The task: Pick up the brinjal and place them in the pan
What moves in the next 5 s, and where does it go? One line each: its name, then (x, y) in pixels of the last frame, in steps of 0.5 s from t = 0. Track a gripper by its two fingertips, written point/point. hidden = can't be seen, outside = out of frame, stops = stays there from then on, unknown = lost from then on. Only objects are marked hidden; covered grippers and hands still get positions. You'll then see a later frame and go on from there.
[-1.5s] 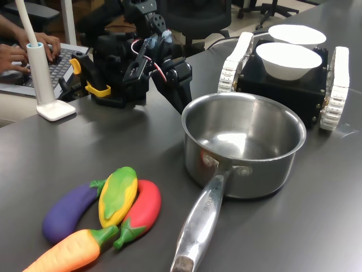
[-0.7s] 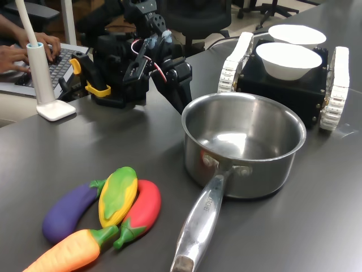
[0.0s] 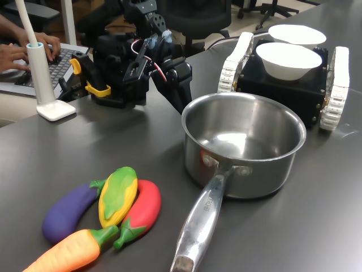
black robot gripper: (186, 117)/(189, 115) (187, 117)/(190, 115) (187, 116)/(190, 115) (187, 116)/(191, 114) (187, 112)/(190, 111) (184, 100)/(187, 98) (178, 85)/(181, 82) (162, 71)/(164, 69) (135, 65)/(138, 64) (109, 70)/(111, 70) (90, 86)/(93, 86)

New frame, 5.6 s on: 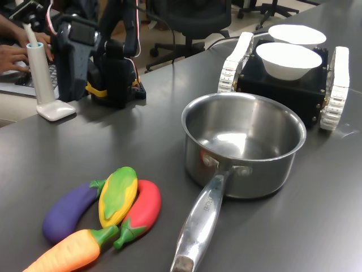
purple toy eggplant: (72, 209) (72, 209) (72, 209) (72, 209) (72, 209) (72, 209) (73, 209) (73, 209) (73, 209) (71, 207) (65, 201)
orange toy carrot: (71, 253) (71, 253) (71, 253) (71, 253) (71, 253) (71, 253) (71, 253) (71, 253) (72, 254) (74, 258) (76, 260)
black robot gripper: (64, 101)/(77, 100) (52, 122)/(76, 120) (50, 142)/(76, 142) (53, 158)/(78, 160) (56, 174)/(80, 179) (60, 189)/(82, 196) (63, 196)/(82, 204) (66, 204)/(82, 213) (69, 207)/(82, 216) (71, 201)/(80, 210) (69, 194)/(75, 202)

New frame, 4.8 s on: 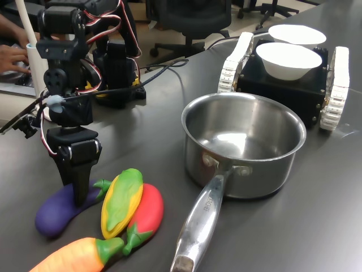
purple toy eggplant: (70, 206) (57, 193) (45, 180) (57, 129) (75, 78) (102, 48) (150, 8) (186, 4) (222, 17) (243, 39) (247, 66)
black robot gripper: (72, 198)/(79, 206) (64, 188)/(68, 195) (56, 177)/(57, 184) (66, 129)/(66, 135) (84, 78)/(84, 83) (110, 48)/(112, 51) outside (193, 3)/(203, 0) (221, 18)/(232, 15) (239, 41)/(251, 38) (243, 70)/(254, 67)

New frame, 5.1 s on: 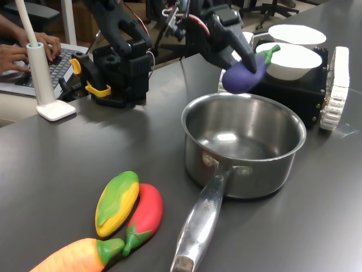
purple toy eggplant: (248, 72) (247, 92) (242, 104) (248, 121) (254, 138) hidden hidden hidden hidden hidden hidden
black robot gripper: (243, 76)/(255, 73) (242, 94)/(253, 92) (237, 106)/(249, 104) (238, 107)/(255, 91) (239, 108)/(262, 79) (239, 105)/(264, 63) (240, 88)/(260, 47) (232, 65)/(237, 54) (223, 62)/(224, 58) (213, 63)/(215, 60) (204, 65)/(205, 61)

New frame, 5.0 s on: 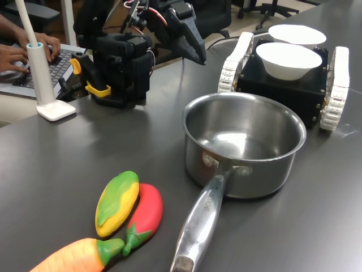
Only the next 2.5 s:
black robot gripper: (204, 65)/(205, 61) (196, 97)/(199, 95) (189, 116)/(192, 113) (187, 118)/(190, 116) stops

